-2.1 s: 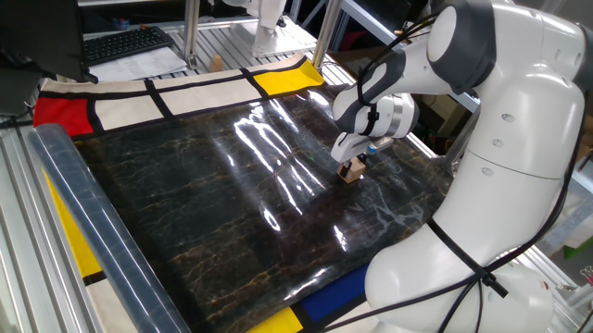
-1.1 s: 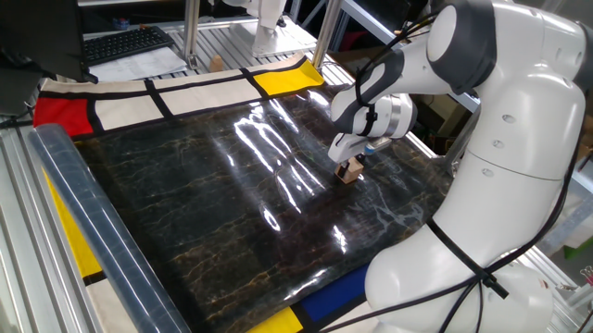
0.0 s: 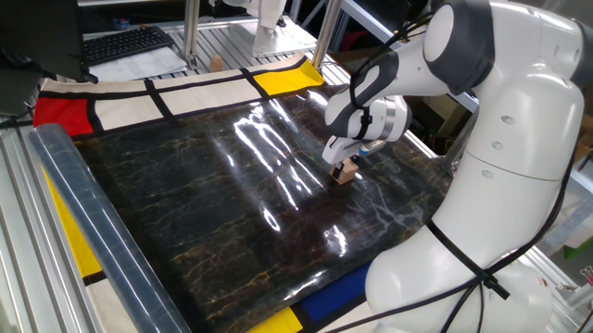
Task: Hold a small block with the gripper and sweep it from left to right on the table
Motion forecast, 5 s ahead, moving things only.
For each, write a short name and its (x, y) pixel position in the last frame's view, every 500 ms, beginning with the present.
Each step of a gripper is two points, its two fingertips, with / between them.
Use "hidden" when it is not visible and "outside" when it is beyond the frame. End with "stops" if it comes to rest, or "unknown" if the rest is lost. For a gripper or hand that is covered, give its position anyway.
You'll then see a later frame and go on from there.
small wooden block: (344, 172) (342, 172) (334, 176) (325, 181) (330, 177) (334, 173) (334, 173) (328, 176) (323, 178) (318, 176) (322, 169)
gripper: (348, 172)/(336, 177) (346, 172)/(334, 178) (337, 176)/(325, 182) (330, 182)/(317, 188) (334, 178)/(321, 184) (343, 167)/(332, 174) (341, 171)/(330, 178) (333, 176)/(321, 182) (330, 179)/(318, 185) (320, 176)/(306, 182) (329, 167)/(316, 173)

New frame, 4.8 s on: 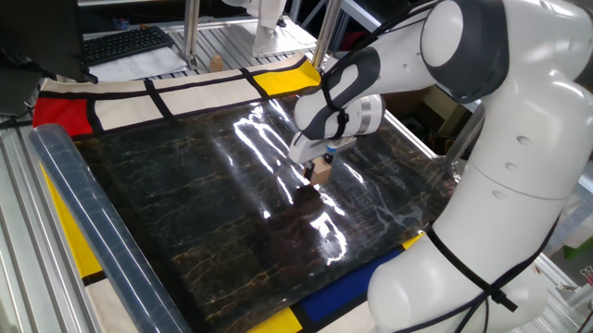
small wooden block: (318, 171) (329, 165) (334, 162) (327, 168) (322, 173) (320, 174) (316, 176) (309, 180) (304, 188) (302, 187) (303, 183)
gripper: (321, 173)/(308, 179) (334, 163)/(322, 170) (339, 161)/(328, 167) (329, 168)/(317, 174) (328, 172)/(316, 179) (324, 174)/(312, 180) (321, 175)/(308, 181) (313, 181)/(300, 187) (311, 186)/(297, 192) (308, 191)/(294, 197) (309, 185)/(294, 191)

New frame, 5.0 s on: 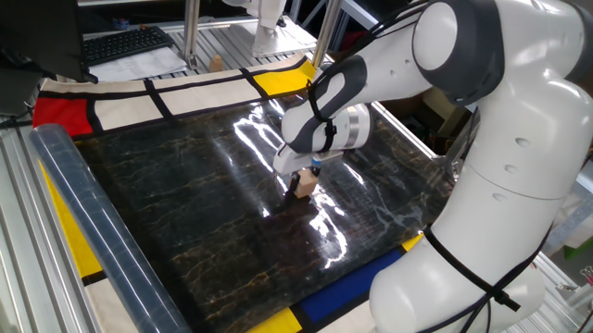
small wooden block: (303, 183) (312, 166) (315, 169) (314, 171) (312, 174) (308, 178) (305, 181) (305, 181) (303, 182) (300, 184) (292, 187)
gripper: (309, 181)/(295, 186) (316, 169)/(303, 174) (319, 171)/(305, 176) (319, 173)/(305, 178) (318, 172)/(305, 178) (312, 179)/(298, 185) (309, 181)/(296, 188) (309, 182)/(296, 188) (308, 182)/(294, 189) (306, 183)/(292, 190) (297, 187)/(283, 193)

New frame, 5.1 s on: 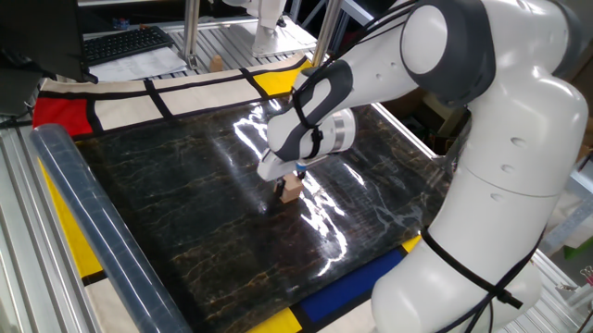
small wooden block: (289, 188) (278, 195) (274, 194) (275, 192) (275, 189) (275, 190) (271, 194) (271, 194) (266, 196) (257, 200) (244, 206)
gripper: (295, 188)/(281, 194) (284, 195)/(269, 201) (281, 195)/(265, 202) (281, 189)/(266, 195) (282, 188)/(267, 195) (281, 188)/(267, 196) (277, 193)/(263, 201) (276, 194)/(261, 201) (272, 194)/(257, 202) (262, 200)/(247, 207) (247, 211)/(230, 218)

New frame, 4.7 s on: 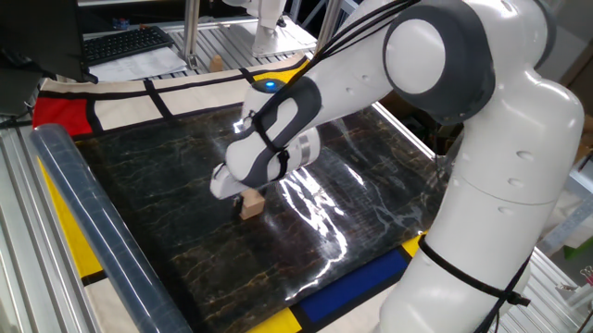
small wooden block: (251, 203) (239, 208) (231, 209) (245, 197) (256, 191) (257, 191) (255, 191) (252, 191) (249, 193) (243, 198) (241, 200)
gripper: (260, 201)/(244, 209) (239, 218)/(221, 225) (237, 210)/(219, 217) (253, 195)/(236, 203) (265, 187)/(250, 195) (258, 191)/(243, 199) (257, 191)/(242, 199) (257, 191)/(242, 199) (254, 193)/(238, 200) (249, 199)/(232, 205) (248, 200)/(231, 206)

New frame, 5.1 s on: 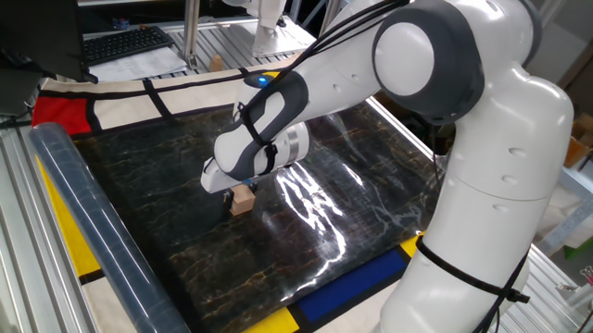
gripper: (247, 200)/(231, 206) (241, 215)/(223, 221) (250, 201)/(232, 207) (252, 196)/(235, 203) (249, 199)/(231, 205) (248, 200)/(230, 207) (242, 205)/(225, 212) stops

